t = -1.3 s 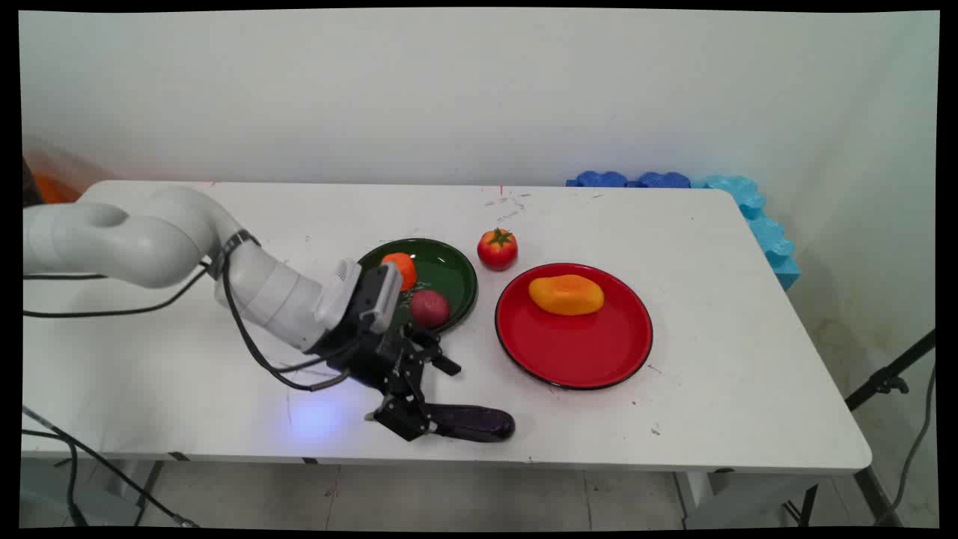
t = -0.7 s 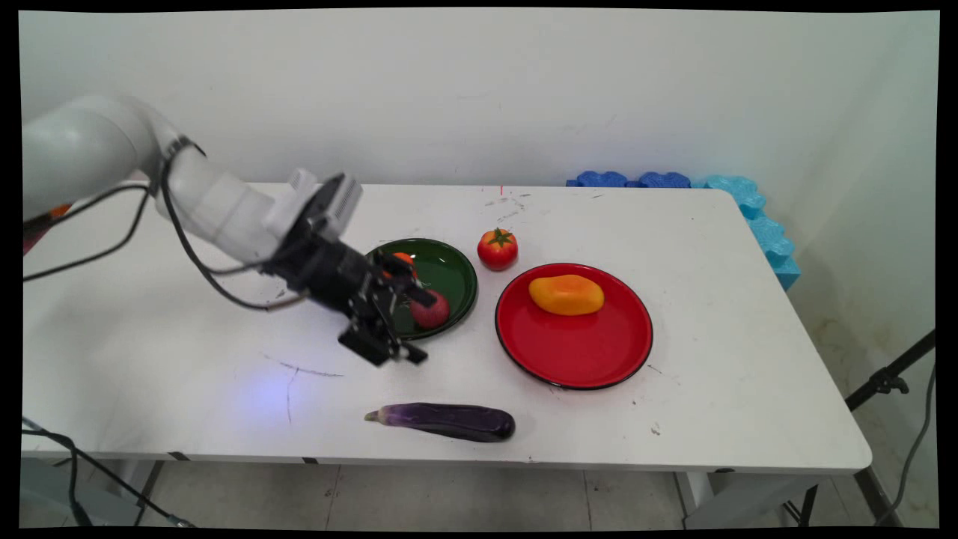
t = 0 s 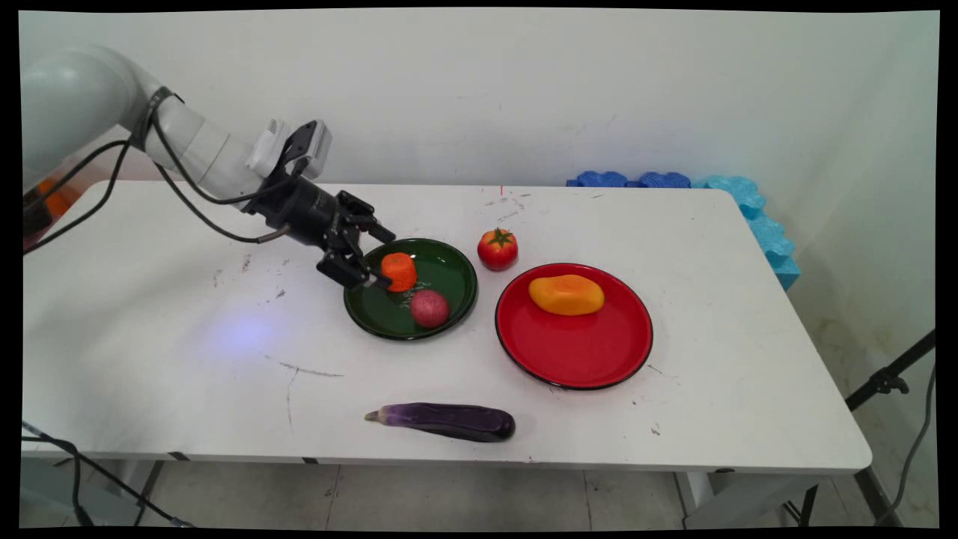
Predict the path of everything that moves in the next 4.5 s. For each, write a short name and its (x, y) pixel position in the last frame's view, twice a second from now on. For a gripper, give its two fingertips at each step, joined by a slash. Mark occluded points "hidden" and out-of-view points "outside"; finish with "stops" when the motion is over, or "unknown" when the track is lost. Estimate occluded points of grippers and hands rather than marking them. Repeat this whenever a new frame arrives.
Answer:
orange fruit: (398, 273) (398, 273) (398, 273) (400, 273) (408, 264) (419, 265) (426, 314) (437, 352) (447, 368) (451, 371)
robot gripper: (394, 238)/(388, 283) (399, 243)/(393, 284) (404, 248)/(399, 285) (408, 253)/(405, 284) (415, 245)/(416, 272) (425, 244)/(426, 274) (433, 291)/(431, 327) (448, 329)/(443, 365) (458, 345)/(453, 381) (463, 349)/(457, 385)

